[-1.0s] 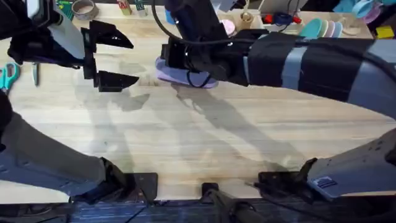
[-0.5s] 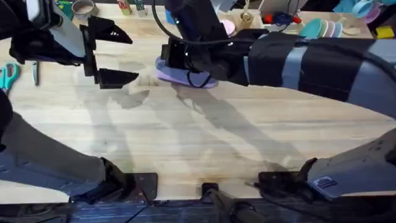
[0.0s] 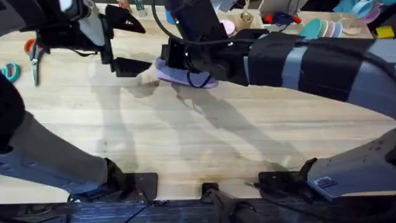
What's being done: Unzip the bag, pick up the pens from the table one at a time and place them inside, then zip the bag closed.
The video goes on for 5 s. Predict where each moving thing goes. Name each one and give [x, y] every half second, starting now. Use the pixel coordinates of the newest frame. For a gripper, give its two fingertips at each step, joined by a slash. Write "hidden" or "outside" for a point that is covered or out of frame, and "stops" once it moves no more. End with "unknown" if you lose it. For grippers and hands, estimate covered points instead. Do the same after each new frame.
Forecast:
robot's left gripper: [146, 32]/[151, 61] [163, 46]/[167, 70] [168, 49]/[171, 69] [171, 61]/[171, 61] [171, 61]/[171, 61] [172, 60]/[172, 60] [173, 61]/[173, 61] [173, 62]/[173, 62] [173, 62]/[173, 62] [172, 48]/[175, 70] [161, 42]/[165, 65]
robot's right gripper: [171, 56]/[171, 56] [171, 56]/[171, 56] [171, 56]/[171, 56] [171, 56]/[171, 56] [193, 52]/[193, 52] [218, 46]/[218, 46] [239, 58]/[239, 58] [247, 61]/[247, 61] [237, 45]/[266, 47] [239, 37]/[271, 39] [239, 37]/[271, 39]

